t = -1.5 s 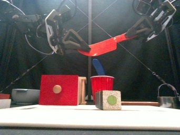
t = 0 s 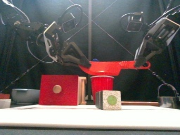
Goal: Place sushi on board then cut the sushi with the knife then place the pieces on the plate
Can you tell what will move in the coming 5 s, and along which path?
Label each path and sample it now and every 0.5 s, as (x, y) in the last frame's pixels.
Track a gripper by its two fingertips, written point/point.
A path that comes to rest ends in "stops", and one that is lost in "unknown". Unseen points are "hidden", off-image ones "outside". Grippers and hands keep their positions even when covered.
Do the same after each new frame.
red plastic knife: (112, 67) (113, 75) (113, 82) (114, 84) (114, 84) (115, 83) (115, 85) (114, 89) (114, 91) (114, 81) (116, 76)
toy sushi piece: (103, 99) (103, 99) (103, 99) (103, 99) (103, 99) (103, 99) (102, 100) (99, 101) (96, 102) stops
robot's left gripper: (80, 67)/(80, 65) (82, 78)/(82, 77) (82, 82)/(82, 81) (82, 84)/(81, 84) (81, 85)/(81, 85) (81, 85)/(81, 84) (81, 85)/(81, 84) (81, 87)/(81, 86) (78, 95)/(77, 94) (82, 84)/(81, 84) (84, 76)/(83, 75)
robot's right gripper: (136, 69)/(135, 71) (137, 78)/(135, 78) (136, 80)/(134, 80) (137, 83)/(135, 84) (136, 84)/(135, 84) (136, 82)/(134, 83) (136, 82)/(134, 82) (136, 84)/(134, 84) (136, 89)/(134, 89) (135, 77)/(133, 78) (141, 66)/(138, 67)

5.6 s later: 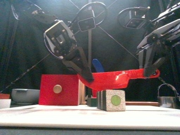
red plastic knife: (116, 79) (116, 80) (116, 81) (118, 82) (118, 82) (116, 81) (116, 82) (115, 86) (115, 89) (115, 95) (114, 83)
robot's left gripper: (83, 79)/(82, 78) (83, 79)/(82, 78) (84, 78)/(82, 77) (84, 81)/(82, 80) (84, 82)/(83, 81) (84, 80)/(83, 79) (84, 79)/(82, 78) (83, 78)/(81, 77) (81, 87)/(79, 87) (79, 91)/(78, 90) (82, 79)/(81, 78)
robot's right gripper: (139, 74)/(136, 75) (139, 76)/(136, 76) (139, 78)/(136, 78) (139, 84)/(136, 84) (137, 83)/(134, 84) (136, 76)/(133, 77) (136, 76)/(133, 76) (136, 76)/(133, 76) (136, 83)/(133, 83) (137, 92)/(134, 92) (134, 78)/(131, 78)

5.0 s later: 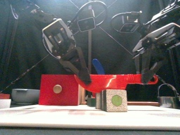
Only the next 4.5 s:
red plastic knife: (114, 83) (120, 72) (120, 74) (120, 77) (119, 79) (118, 79) (119, 82) (120, 85) (121, 74) (134, 65)
robot's left gripper: (82, 79)/(81, 78) (84, 68)/(82, 66) (85, 69)/(83, 67) (85, 74)/(83, 73) (84, 73)/(82, 72) (83, 74)/(81, 73) (82, 83)/(80, 82) (82, 85)/(81, 84) (88, 69)/(84, 64) (92, 54)/(88, 43)
robot's right gripper: (134, 78)/(131, 78) (144, 70)/(140, 71) (144, 71)/(141, 72) (142, 76)/(138, 77) (140, 76)/(137, 77) (139, 77)/(136, 78) (141, 84)/(138, 84) (143, 86)/(140, 87) (143, 77)/(140, 78) (150, 66)/(147, 67)

